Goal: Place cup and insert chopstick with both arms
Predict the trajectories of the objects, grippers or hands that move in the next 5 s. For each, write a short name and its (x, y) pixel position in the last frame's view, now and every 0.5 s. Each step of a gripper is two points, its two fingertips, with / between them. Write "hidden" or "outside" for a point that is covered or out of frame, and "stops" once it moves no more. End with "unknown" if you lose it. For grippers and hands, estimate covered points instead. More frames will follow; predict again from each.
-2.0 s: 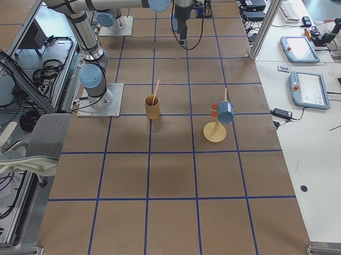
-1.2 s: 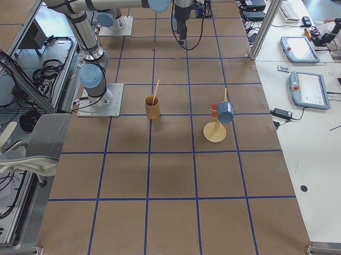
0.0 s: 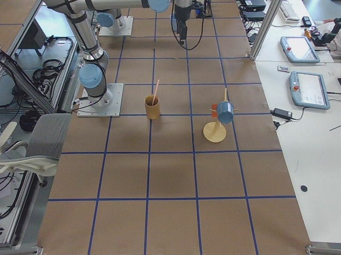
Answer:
robot's left gripper: outside outside outside outside outside outside outside outside outside (177, 9)/(177, 16) (175, 13)/(174, 21)
robot's right gripper: (179, 34)/(181, 44) (179, 34)/(181, 44) (179, 34)/(181, 45) (179, 34)/(181, 45) (178, 35)/(181, 45) (178, 35)/(181, 45) (178, 38)/(182, 48) (175, 57)/(182, 68) (172, 67)/(182, 79) (167, 75)/(178, 87) (160, 77)/(171, 88)

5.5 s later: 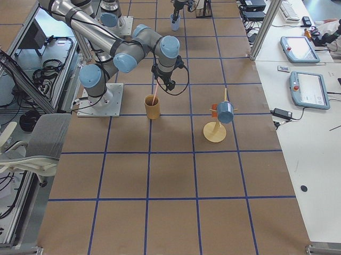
pink chopstick: (155, 95) (155, 96) (155, 96) (155, 97) (154, 97) (155, 94) (159, 88) (168, 76) (181, 56) (195, 36) (196, 34)
light blue cup: (175, 22) (176, 22) (177, 25) (182, 36) (189, 48) (194, 53) stops
robot's left gripper: (173, 17)/(173, 23) (173, 21)/(173, 21) (176, 22)/(176, 23) (180, 32)/(180, 32) (191, 46)/(191, 46) (195, 53)/(195, 53) (196, 46)/(199, 51) (195, 22)/(198, 27) outside/(182, 5) outside outside
robot's right gripper: (157, 79)/(167, 90) (157, 82)/(164, 90) (158, 85)/(162, 89) (159, 85)/(162, 88) (161, 86)/(162, 87) (161, 83)/(162, 84) (168, 74)/(169, 76) (176, 62)/(177, 64) (190, 42)/(191, 43) (198, 20)/(199, 21) (202, 17)/(203, 18)

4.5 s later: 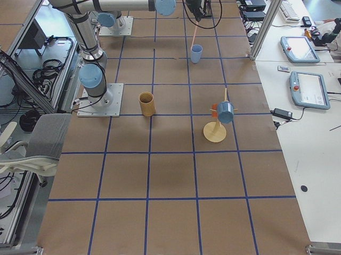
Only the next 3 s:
pink chopstick: (194, 36) (196, 34) (197, 33) (197, 34) (197, 37) (193, 42) (191, 45)
robot's right gripper: (198, 21)/(199, 22) (202, 17)/(203, 18) (201, 17)/(202, 18) (200, 21)/(201, 22) (199, 24)/(200, 24) (197, 19)/(204, 26) (195, 20)/(203, 29)

